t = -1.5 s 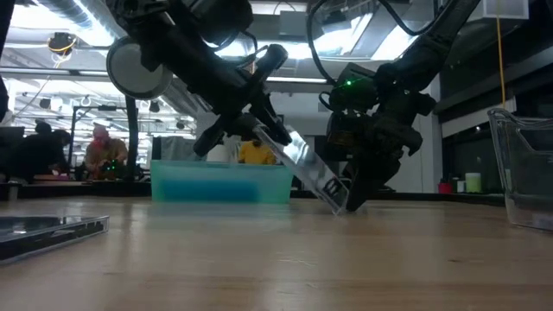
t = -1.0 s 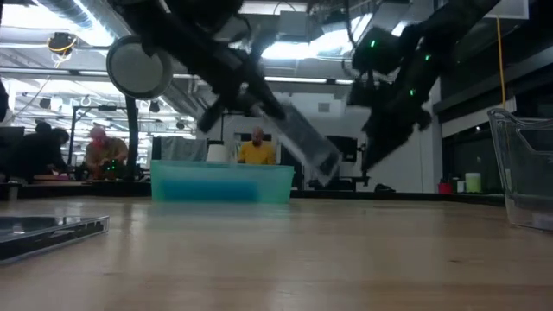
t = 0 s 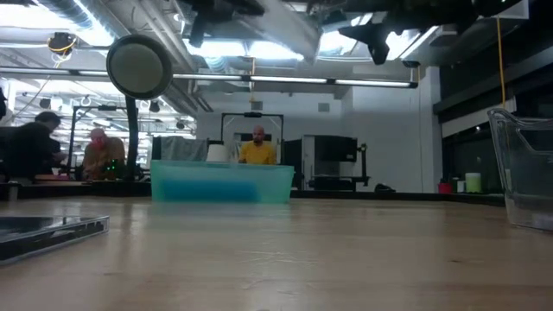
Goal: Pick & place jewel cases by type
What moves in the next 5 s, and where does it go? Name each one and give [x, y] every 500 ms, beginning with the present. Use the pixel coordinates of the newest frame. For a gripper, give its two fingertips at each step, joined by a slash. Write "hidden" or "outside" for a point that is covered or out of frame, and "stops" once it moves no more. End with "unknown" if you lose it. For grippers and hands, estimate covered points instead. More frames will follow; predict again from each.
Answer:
clear jewel case: [280, 23] [283, 16] [286, 9] [288, 3] hidden hidden hidden hidden hidden hidden hidden
robot's left gripper: [263, 15]/[264, 13] outside outside outside outside outside outside [223, 2]/outside [223, 3]/outside [221, 7]/outside [218, 11]/outside
robot's right gripper: [342, 7]/[339, 30] outside/[322, 27] outside/[306, 20] outside/[308, 3] outside outside outside outside outside outside outside

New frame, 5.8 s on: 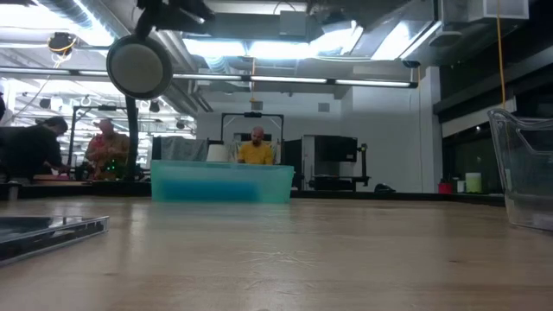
clear jewel case: hidden hidden [493, 9] hidden hidden hidden hidden [550, 181] [550, 185] [551, 194] [550, 204]
robot's left gripper: [208, 33]/[215, 22] [200, 50]/[207, 42] [198, 56]/[204, 49] [197, 60]/[204, 53] [199, 62]/[207, 54] stops

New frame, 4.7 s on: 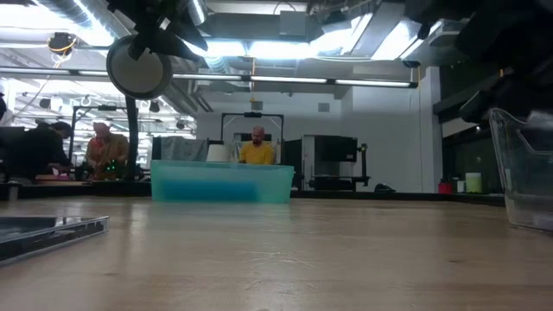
clear jewel case: [551, 199] [549, 207] [542, 207] stops
jewel case with dark insert: [17, 233] [17, 233] [17, 233] [17, 233] [17, 233] [17, 233] [22, 233] [50, 228] [90, 211] [97, 203] [95, 203]
clear plastic bin: [547, 171] [537, 173] [530, 174] stops
robot's left gripper: [201, 60]/[209, 52] [201, 60]/[209, 51] [205, 59]/[209, 44] [112, 64]/[112, 63] outside outside outside outside [100, 196]/[100, 196] outside [24, 161]/[24, 161]
robot's right gripper: outside outside [386, 35]/[386, 40] [367, 20]/[368, 22] [361, 25]/[361, 25] [362, 28]/[362, 28] [359, 36]/[359, 36] [358, 41]/[358, 41] [345, 74]/[345, 75] [330, 85]/[330, 85] [328, 87]/[328, 88]

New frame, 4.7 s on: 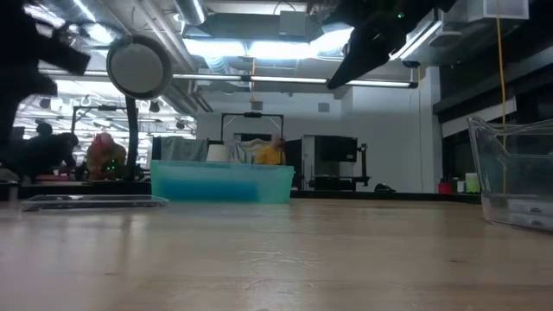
jewel case with dark insert: [95, 203] [95, 203] [95, 203] [95, 203] [97, 204] [99, 205] [100, 206] [100, 206] [113, 206] [174, 207] [229, 209]
robot's left gripper: outside [53, 160]/[53, 160] [101, 173]/[101, 173] [90, 199]/[90, 199] [116, 201]/[116, 201] [130, 196]/[130, 196] [64, 175]/[64, 175] [16, 207]/[16, 207] [57, 206]/[57, 206] [121, 207]/[121, 207] [188, 197]/[188, 197]
robot's right gripper: [329, 87]/[329, 87] [328, 87]/[328, 87] [328, 87]/[328, 87] [331, 90]/[331, 91] [331, 90]/[331, 91] [330, 89]/[330, 89] [334, 93]/[333, 93] [336, 97]/[336, 97] [337, 97]/[337, 98] [357, 137]/[357, 138] [363, 150]/[363, 150]

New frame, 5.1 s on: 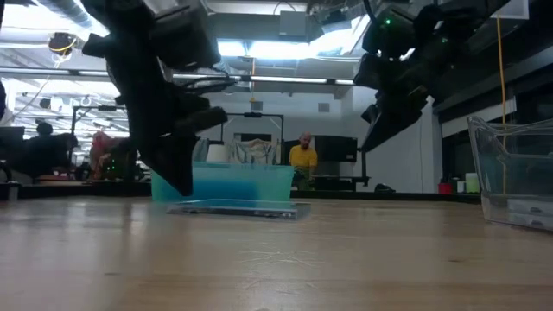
jewel case with dark insert: [240, 209] [261, 209] [281, 209] [294, 209] [303, 209] [308, 208] [311, 208] [311, 208] [311, 208] [312, 208] [322, 208]
robot's left gripper: [188, 195]/[188, 195] [150, 199]/[150, 199] [186, 212]/[186, 212] [229, 205]/[229, 205] [241, 192]/[241, 192] [223, 203]/[223, 203] [254, 211]/[254, 211] [242, 191]/[243, 191] [244, 186]/[252, 180] [240, 204]/[260, 188] [262, 217]/[282, 198]
robot's right gripper: [364, 148]/[363, 149] [361, 168]/[360, 169] [365, 180]/[364, 181] [366, 186]/[365, 187] [370, 207]/[369, 208] [367, 206]/[366, 206] [370, 207]/[369, 208] [369, 207]/[368, 207] [368, 209]/[367, 209] stops

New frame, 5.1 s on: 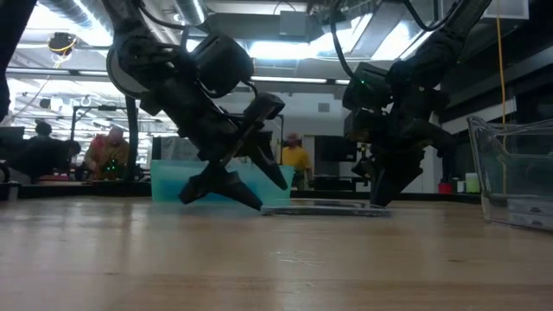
jewel case with dark insert: [325, 208] [330, 207] [342, 196] [344, 183] [343, 176] [341, 176] [337, 175] [333, 175] [330, 177] [327, 178] [304, 160]
robot's left gripper: [265, 213]/[284, 193] [268, 202]/[285, 184] [291, 174]/[305, 153] [300, 151]/[311, 132] [294, 146]/[304, 131] [289, 152]/[305, 127] [305, 137]/[322, 112] [292, 148]/[310, 125] [287, 155]/[296, 145] [289, 154]/[295, 148] [281, 127]/[284, 124]
robot's right gripper: [372, 210]/[371, 211] [371, 210]/[369, 211] [370, 211]/[369, 211] [371, 211]/[370, 211] [371, 211]/[370, 211] [372, 211]/[371, 212] [369, 211]/[368, 211] [371, 211]/[370, 212] [371, 211]/[370, 212] [374, 213]/[373, 213] [367, 193]/[367, 193]

